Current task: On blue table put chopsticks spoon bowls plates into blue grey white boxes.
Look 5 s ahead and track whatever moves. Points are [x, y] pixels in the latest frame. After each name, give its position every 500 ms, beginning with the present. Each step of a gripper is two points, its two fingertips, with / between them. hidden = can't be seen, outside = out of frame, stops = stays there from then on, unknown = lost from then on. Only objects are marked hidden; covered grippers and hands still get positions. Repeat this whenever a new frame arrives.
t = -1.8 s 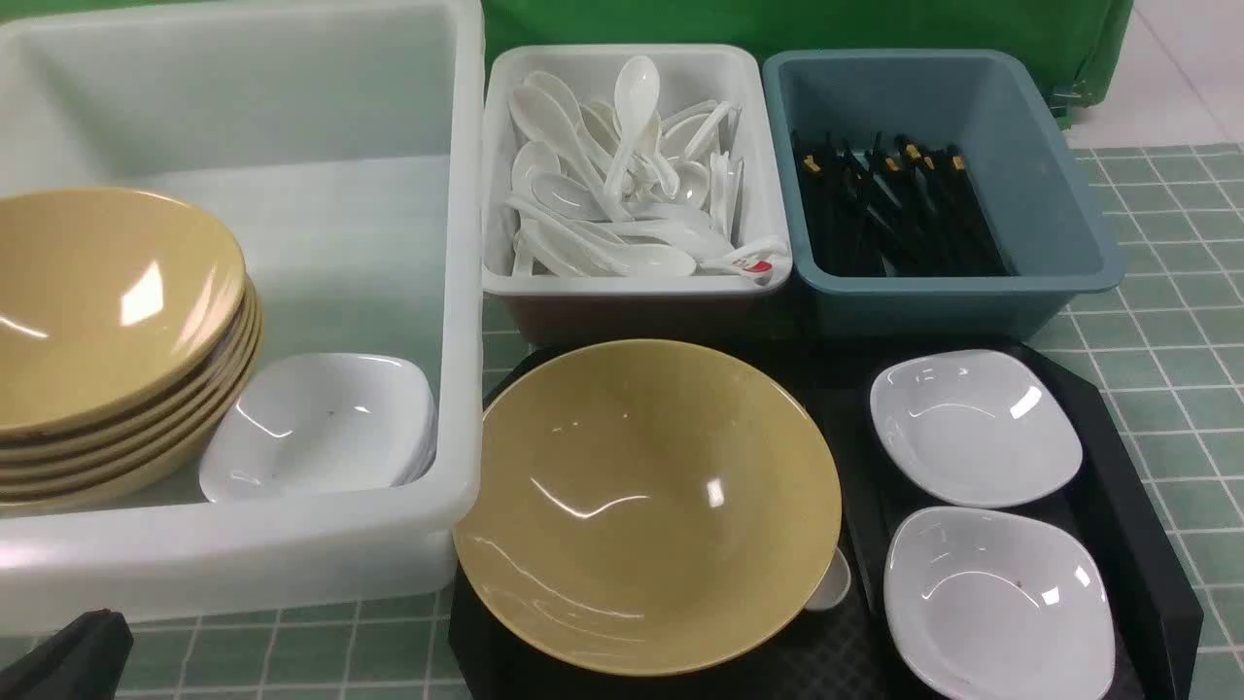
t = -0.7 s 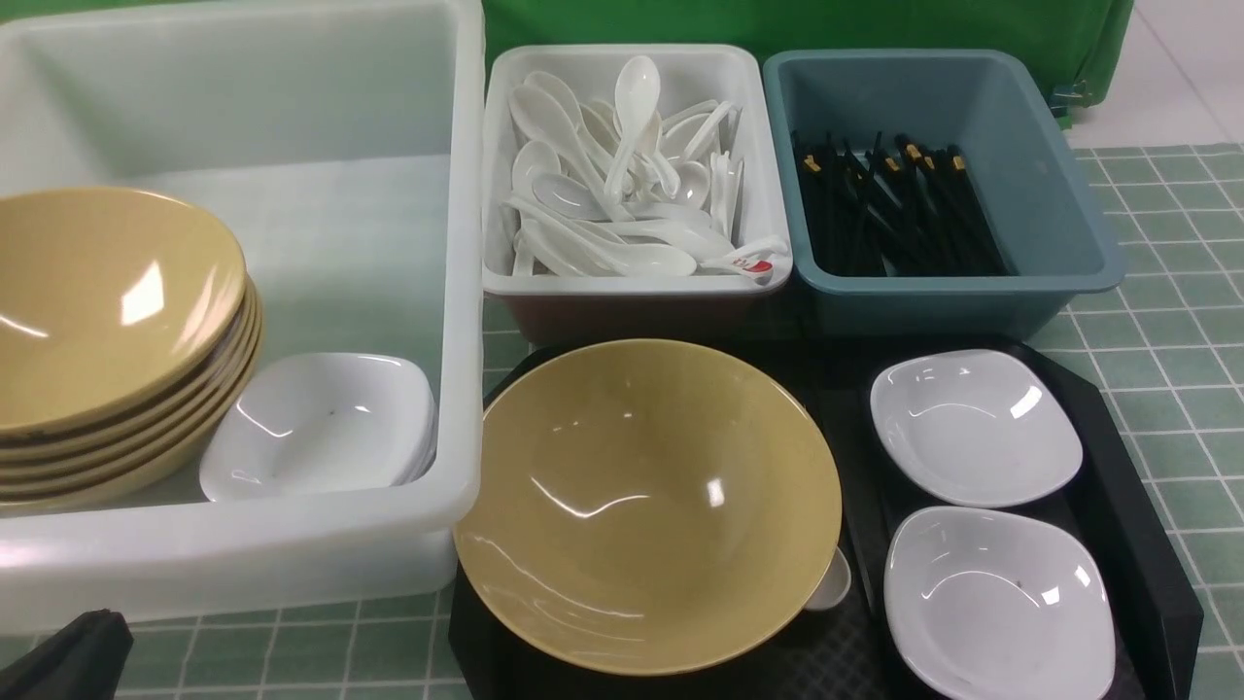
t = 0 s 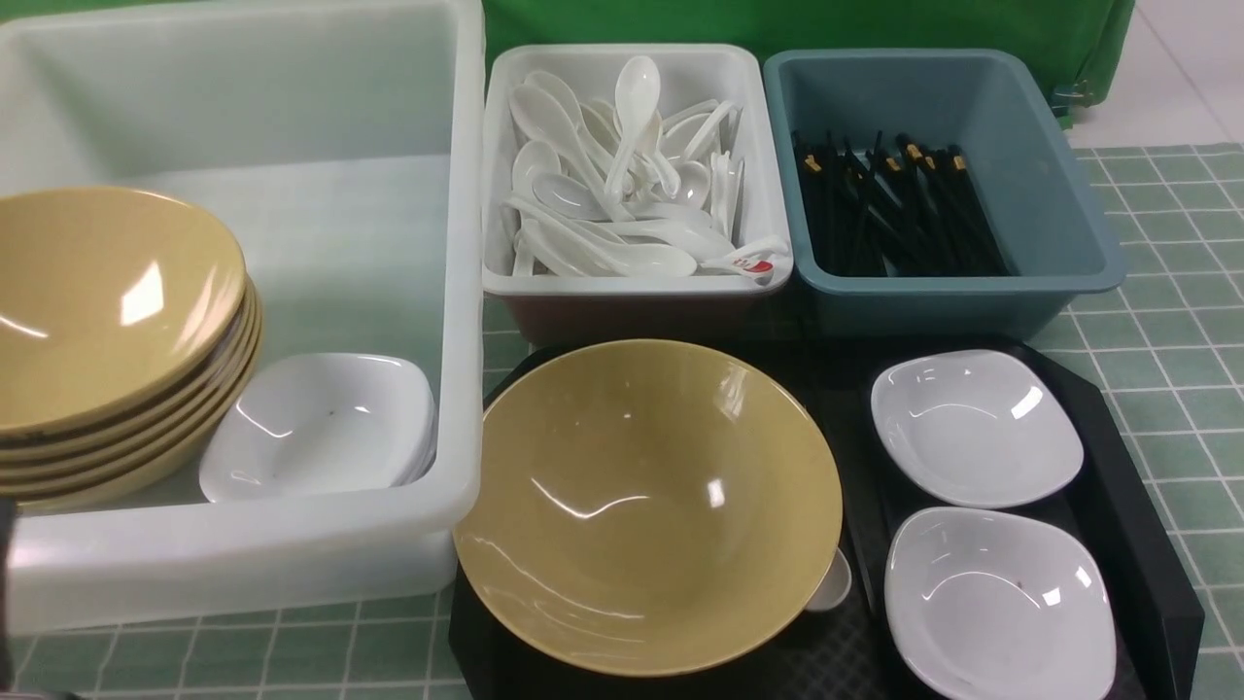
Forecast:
large tan bowl: [647, 506] [647, 506] [647, 506] [647, 506] [647, 506] [669, 512] [702, 521] [702, 521] [702, 521] [755, 523] [769, 430]
robot's left gripper: outside outside outside [435, 296]/[436, 297] [705, 454]/[706, 455] [874, 546]/[875, 547] [873, 430]/[886, 437] [668, 326]/[704, 365] [619, 379]/[668, 420] [624, 433]/[648, 451] [651, 293]/[652, 293]
robot's right gripper: outside outside outside [1223, 560]/[1228, 558] [1067, 618]/[1071, 614] [1064, 598]/[1068, 594] [1063, 599]/[1068, 594] [1062, 592]/[1068, 586] [1060, 593]/[1069, 586] stops

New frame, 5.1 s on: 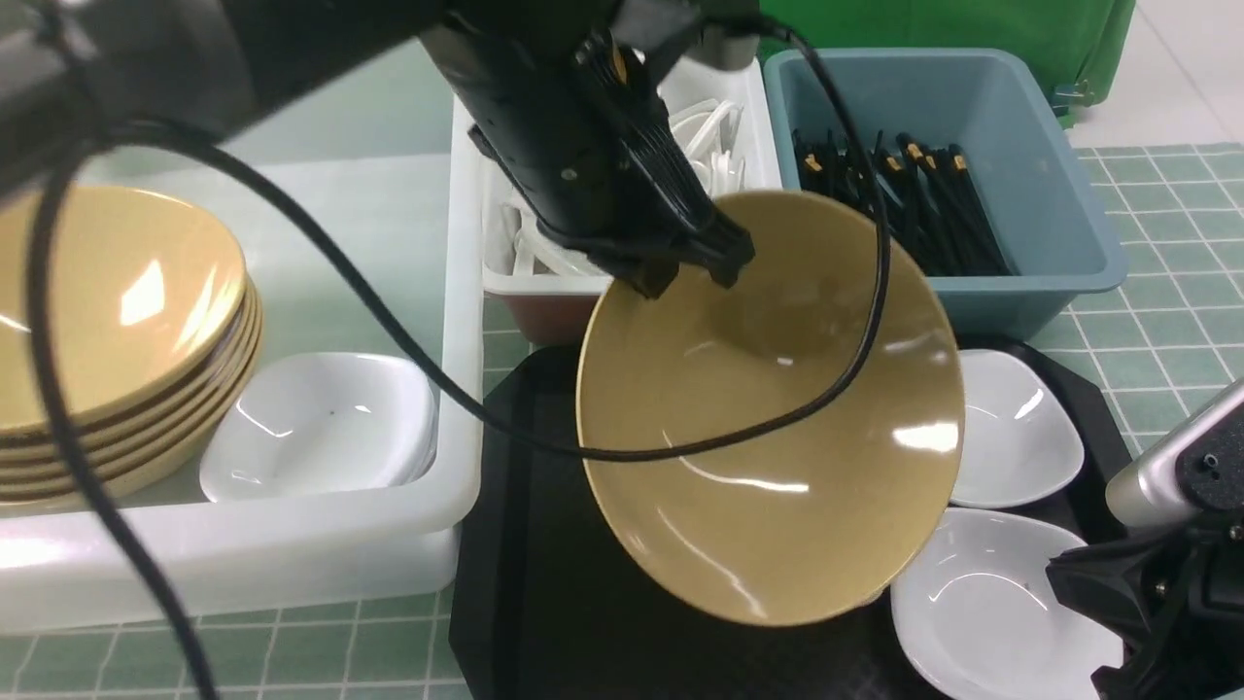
large tan bowl: [770, 406] [321, 132] [228, 191] [136, 249] [62, 296] stops
small white dish: [1007, 607] [1007, 607] [1007, 607] [1007, 607] [1007, 607] [1006, 605] [942, 580] [647, 493] [352, 406] [270, 402] [278, 397]
robot's left gripper: [653, 268]/[655, 269] outside outside outside outside outside outside outside outside outside [39, 429]/[39, 429]
robot's right gripper: [1058, 586]/[1070, 576] [1058, 586]/[1070, 575] [1051, 580]/[1063, 570] [1050, 580]/[1063, 570] [1080, 617]/[1147, 577] [1006, 589]/[1069, 558] [1043, 481]/[1054, 476] [401, 235]/[412, 227] [341, 350]/[364, 327] [521, 233]/[573, 174] [854, 274]/[887, 248]

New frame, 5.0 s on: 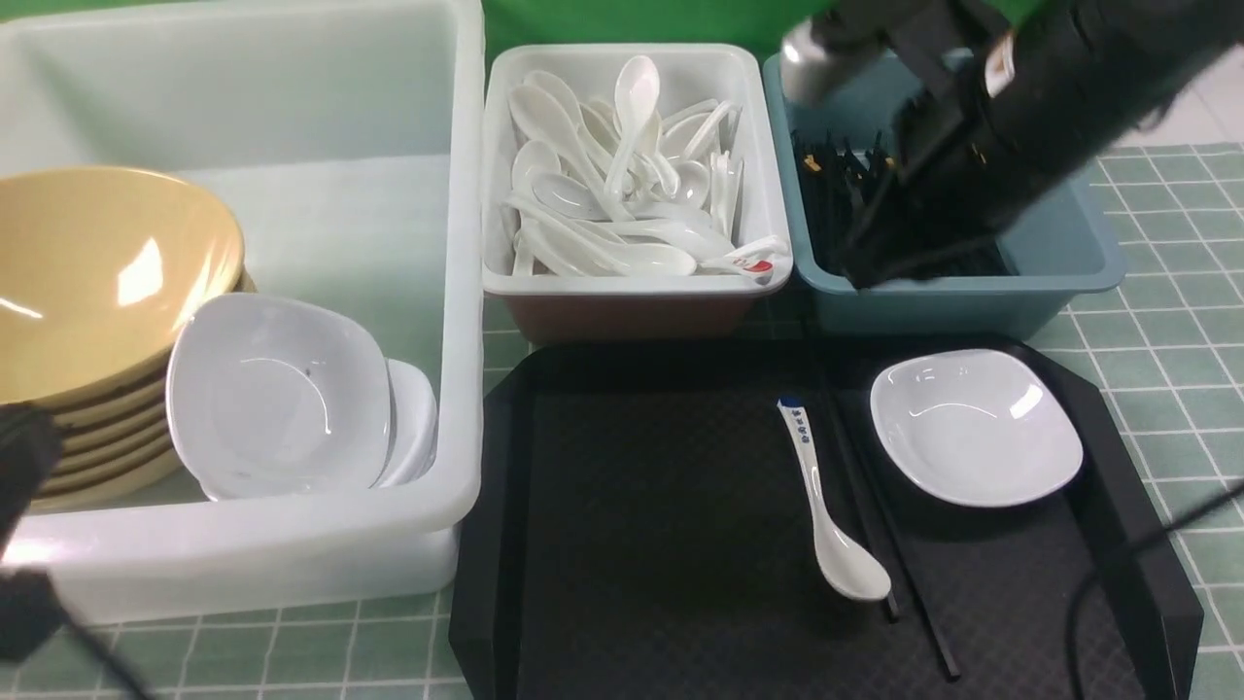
large tan bowl: [62, 296] [62, 296] [62, 296] [58, 292] [44, 277] stops
small white dish: [278, 397] [278, 397] [286, 393] [312, 383] [285, 402] [315, 422] stops
small white dish: [976, 428] [976, 428] [976, 428] [976, 428] [976, 428] [976, 428] [976, 428] [976, 428] [945, 437] [762, 253] [424, 348]
robot's left gripper: [39, 429]/[39, 429] [135, 312]/[135, 312] [148, 408]/[149, 408] [221, 394]/[221, 394] [130, 370]/[130, 370] [140, 368]/[141, 368] [179, 403]/[180, 403] [88, 570]/[88, 570] [89, 538]/[90, 538] [56, 524]/[56, 524] [37, 519]/[38, 519]
robot's right gripper: [854, 274]/[887, 248] [992, 490]/[1021, 463] [1014, 564]/[1042, 536] [1013, 563]/[1041, 535] [1013, 562]/[1042, 535] [1011, 559]/[1040, 531] [1076, 399]/[1114, 386] [1006, 416]/[1066, 401] [989, 428]/[1014, 421] [815, 190]/[827, 185] [351, 314]/[365, 304]

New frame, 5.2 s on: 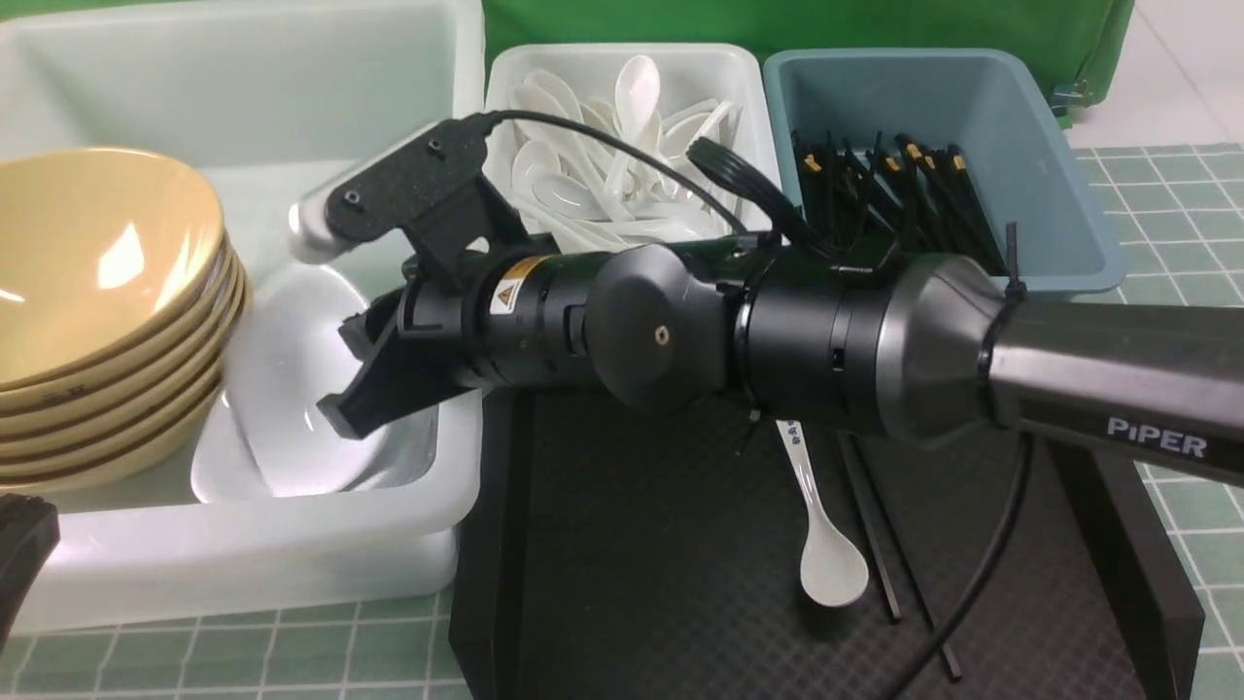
small white dish: [311, 379] [304, 417] stops
white spoon with blue markings: [816, 511] [816, 511] [816, 511] [736, 424] [633, 186] [610, 204] stops
black chopstick: [879, 504] [879, 504] [879, 504] [879, 504] [879, 504] [879, 504] [882, 505] [941, 480] [906, 317] [884, 224] [884, 220]
black chopstick: [848, 465] [848, 465] [848, 465] [848, 465] [848, 465] [848, 465] [771, 461] [750, 461] [748, 461] [752, 462] [759, 465]
robot's right gripper: [343, 343]/[375, 319] [731, 381]/[781, 340] [802, 556]/[849, 527] [794, 497]/[804, 488] [667, 165]/[704, 146] [877, 432]/[928, 404] [831, 482]/[881, 461] [896, 459]/[901, 455] outside [769, 373]/[839, 347] [738, 473]/[787, 453]

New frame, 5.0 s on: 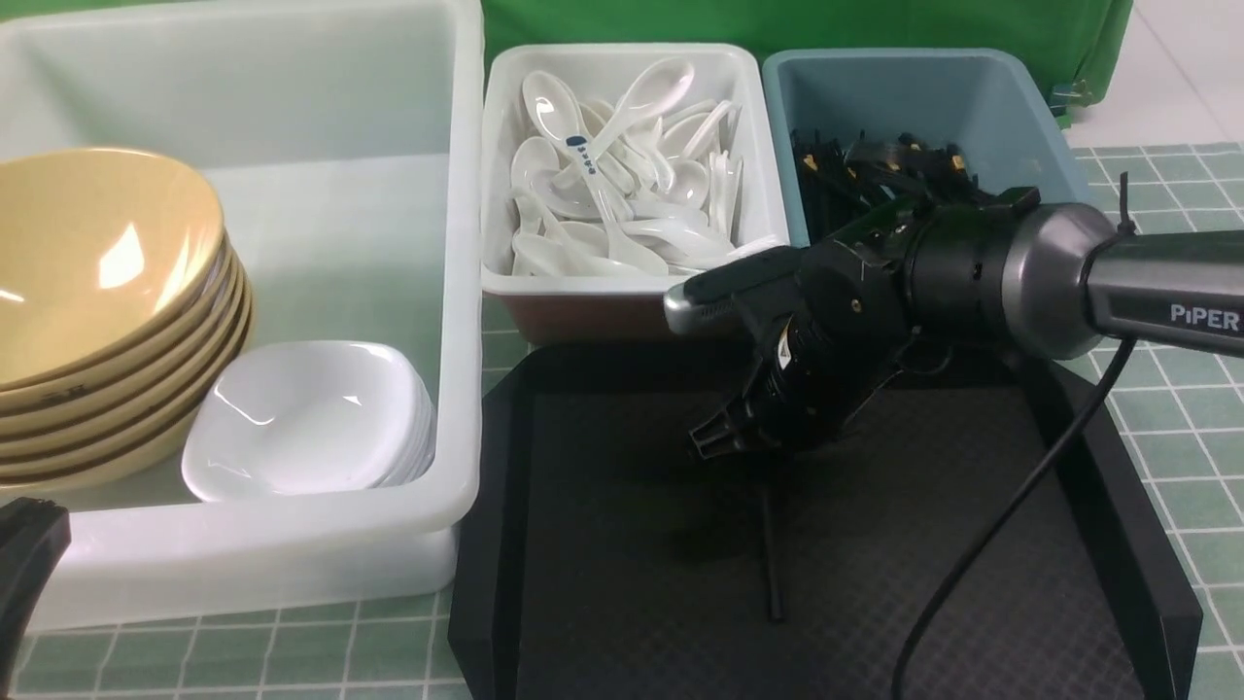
black chopstick: [760, 465] [862, 327] [956, 41] [937, 175] [937, 214] stops
robot's left gripper: [47, 521]/[48, 521] [46, 521]/[47, 521] [38, 518]/[40, 518] [43, 524]/[44, 524] [43, 524]/[44, 524] [44, 525]/[44, 525] [47, 529]/[48, 530] [47, 531]/[48, 532] [47, 532]/[48, 532] [18, 580]/[19, 580] [81, 632]/[81, 632]
robot's right gripper: [739, 474]/[783, 455] [872, 416]/[882, 409] outside outside [1169, 368]/[1174, 362] [1184, 648]/[1189, 641] outside outside stops

